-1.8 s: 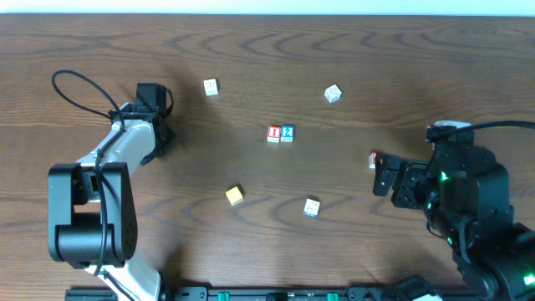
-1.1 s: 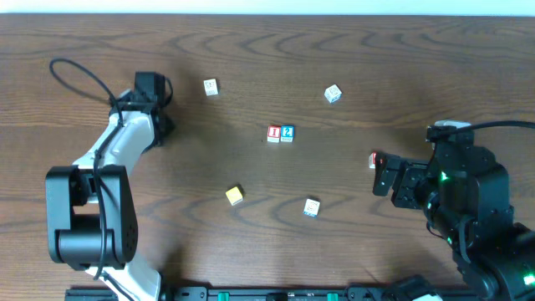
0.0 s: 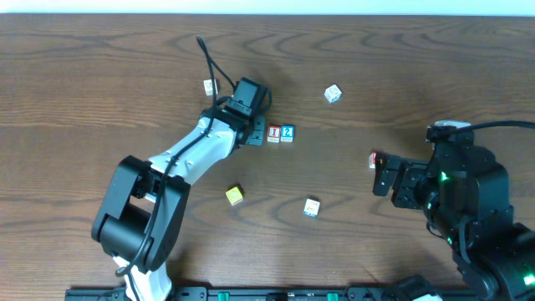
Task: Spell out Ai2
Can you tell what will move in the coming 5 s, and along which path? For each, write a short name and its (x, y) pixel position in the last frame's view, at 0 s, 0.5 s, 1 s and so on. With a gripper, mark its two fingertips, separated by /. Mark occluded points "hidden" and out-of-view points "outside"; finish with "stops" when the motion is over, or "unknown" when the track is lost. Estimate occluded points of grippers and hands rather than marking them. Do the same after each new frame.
left gripper: (237, 127)/(251, 130) (247, 130)/(261, 132) (248, 131)/(262, 133) (249, 132)/(263, 133) (252, 133)/(265, 134) (252, 133)/(266, 135) (252, 133)/(266, 135) (252, 133)/(266, 135) (250, 128)/(265, 129) (247, 119)/(262, 120) (244, 124)/(258, 126)

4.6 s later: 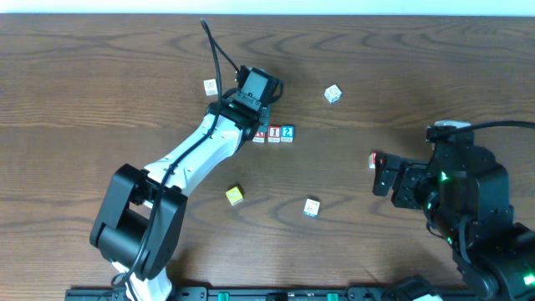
left gripper: (245, 118)/(260, 120) (244, 126)/(258, 127) (243, 132)/(256, 134) (244, 132)/(257, 134) (228, 120)/(243, 121) (192, 89)/(220, 89) (153, 84)/(204, 82) (121, 140)/(179, 134) (96, 193)/(155, 180) (101, 204)/(155, 190) (103, 206)/(156, 192)

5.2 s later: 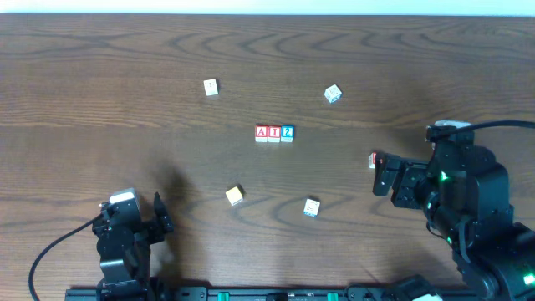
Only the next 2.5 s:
right gripper: (379, 155)/(443, 166) (374, 174)/(435, 181) (368, 195)/(426, 200) (361, 212)/(417, 214) stops

